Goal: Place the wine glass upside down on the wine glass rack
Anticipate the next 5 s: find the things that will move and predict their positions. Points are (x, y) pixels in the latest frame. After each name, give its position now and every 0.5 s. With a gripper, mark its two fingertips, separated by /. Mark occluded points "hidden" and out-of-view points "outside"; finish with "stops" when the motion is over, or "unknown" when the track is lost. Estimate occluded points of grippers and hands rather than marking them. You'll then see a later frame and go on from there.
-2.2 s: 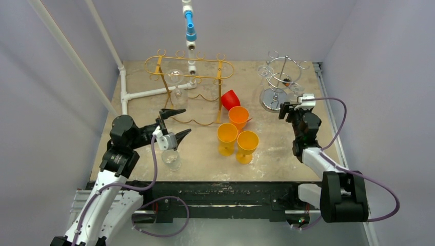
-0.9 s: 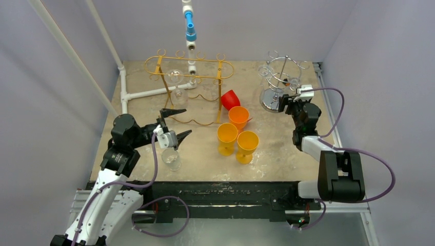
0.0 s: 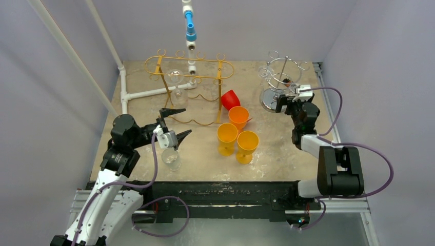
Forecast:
clear wine glass: (290, 94) (291, 94) (292, 92) (292, 92) (292, 91) (292, 91) (288, 93) (284, 93) (282, 91) (281, 88) (280, 86)
clear champagne flute: (261, 83) (261, 83) (261, 83) (261, 83) (261, 83) (261, 83) (259, 81) (258, 78) (257, 76) stops
robot's right gripper: (278, 98)/(297, 97) (279, 98)/(299, 97) (284, 93)/(306, 93) (289, 58)/(307, 60) (279, 61)/(293, 61) (282, 63)/(289, 62) (284, 61)/(285, 61) (286, 60)/(287, 60) (284, 57)/(284, 57) (269, 54)/(286, 56) (272, 63)/(287, 61)

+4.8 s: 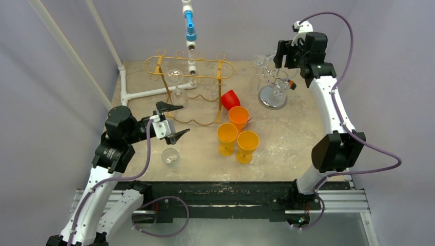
clear wine glass: (280, 86) (280, 86) (280, 86) (279, 86) (274, 89) (274, 89) (274, 89) (272, 90) (267, 92) (263, 92) (262, 89)
clear champagne flute: (256, 74) (256, 74) (256, 74) (256, 74) (257, 72) (258, 71) (258, 71) (258, 71) (259, 70) (261, 69) (264, 67)
robot's right gripper: (274, 59)/(291, 57) (274, 62)/(282, 60) (280, 60)/(280, 60) (279, 61)/(280, 61) (282, 62)/(283, 62) (269, 60)/(287, 61) (273, 63)/(285, 60) (277, 66)/(277, 66) (277, 67)/(278, 67) (280, 68)/(281, 68) (286, 69)/(287, 69)

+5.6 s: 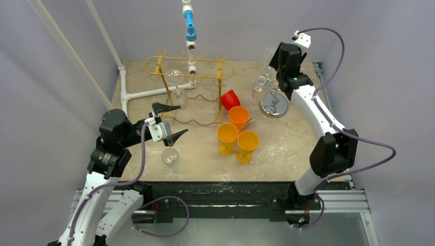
clear wine glass: (261, 86) (261, 85) (261, 85) (262, 85) (263, 82) (261, 73) (261, 70) stops
clear champagne flute: (267, 65) (269, 65) (269, 65) (270, 65) (274, 64) (277, 60) (277, 59) stops
robot's left gripper: (181, 107)/(188, 128) (180, 107)/(188, 129) (181, 107)/(188, 129) (181, 107)/(188, 128) (181, 107)/(188, 128) (181, 107)/(188, 129) (181, 107)/(188, 129) (180, 108)/(188, 129) (180, 108)/(187, 129) (179, 106)/(188, 127) (171, 95)/(186, 116)
robot's right gripper: (278, 58)/(290, 63) (284, 59)/(295, 60) (278, 68)/(287, 67) (282, 71)/(283, 71) (286, 70)/(288, 71) (286, 67)/(288, 68) (287, 65)/(288, 66) (277, 55)/(285, 61) (282, 48)/(293, 55) (279, 60)/(299, 70) (247, 81)/(266, 82)

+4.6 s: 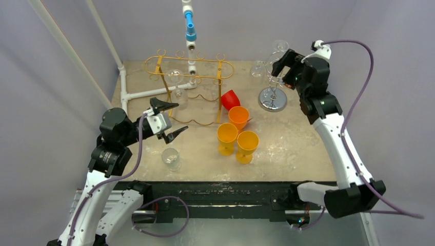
orange wine glass: (239, 120) (239, 120) (239, 120) (240, 117) (249, 101) (243, 97) (232, 96) (221, 98) (209, 111) (198, 123) (197, 117)
robot's left gripper: (178, 104)/(188, 125) (171, 96)/(186, 116) (171, 101)/(185, 122) (172, 104)/(185, 125) (175, 104)/(187, 126) (182, 98)/(194, 119) (191, 91)/(201, 110) (198, 99)/(201, 104) (191, 91)/(192, 93) (181, 95)/(182, 96) (183, 92)/(183, 94)
robot's right gripper: (275, 63)/(295, 72) (239, 89)/(258, 89) (239, 101)/(254, 101) (246, 118)/(250, 118) (260, 97)/(260, 97) (266, 87)/(266, 87) (246, 87)/(246, 87) (235, 87)/(236, 86) (226, 111)/(236, 95) (229, 120)/(236, 100) (203, 128)/(208, 110)

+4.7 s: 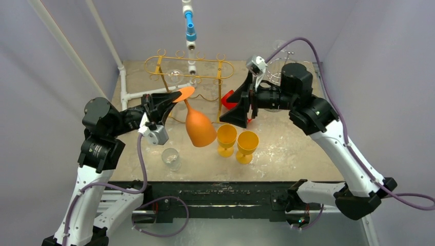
orange wine glass: (197, 121) (197, 115) (198, 108) (237, 98) (272, 91) (280, 92) (284, 92) (283, 93) (279, 105) (266, 130) (254, 136)
robot's left gripper: (181, 93)/(182, 95) (183, 92)/(183, 93) (180, 81)/(186, 100) (178, 78)/(188, 108) (178, 80)/(188, 110) (179, 83)/(189, 113) (178, 84)/(189, 113) stops
robot's right gripper: (220, 118)/(226, 100) (200, 131)/(205, 114) (202, 123)/(206, 113) (248, 94)/(261, 89) (265, 103)/(279, 103) (273, 103)/(287, 105) (274, 104)/(288, 106) (273, 104)/(286, 106) (269, 106)/(288, 109) (275, 96)/(294, 100) (264, 118)/(282, 122)

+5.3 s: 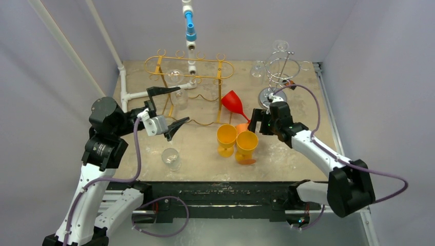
orange wine glass: (245, 141) (245, 140) (246, 140) (246, 140) (247, 140) (252, 135) (257, 130) (266, 98) (262, 67) (225, 51) (215, 48)
red wine glass: (235, 106) (235, 106) (235, 106) (235, 106) (235, 106) (236, 108) (237, 110) (237, 116) stops
yellow goblet: (246, 146) (245, 147) (245, 146) (244, 146) (242, 147) (245, 145) (249, 143) (248, 139) stops
robot's left gripper: (180, 88)/(189, 117) (180, 89)/(189, 118) (181, 90)/(190, 119) (181, 92)/(189, 120) (181, 92)/(190, 120) (182, 91)/(190, 120) (182, 92)/(190, 120) (182, 89)/(192, 118) (192, 78)/(202, 97) (194, 82)/(201, 93) (195, 81)/(200, 88)
robot's right gripper: (249, 127)/(267, 129) (244, 124)/(260, 125) (267, 92)/(284, 96) (250, 124)/(267, 127) (241, 130)/(257, 132) (241, 127)/(254, 129) (253, 119)/(267, 120) (269, 91)/(285, 93) (258, 52)/(274, 51) (219, 50)/(235, 38) (209, 50)/(230, 35)

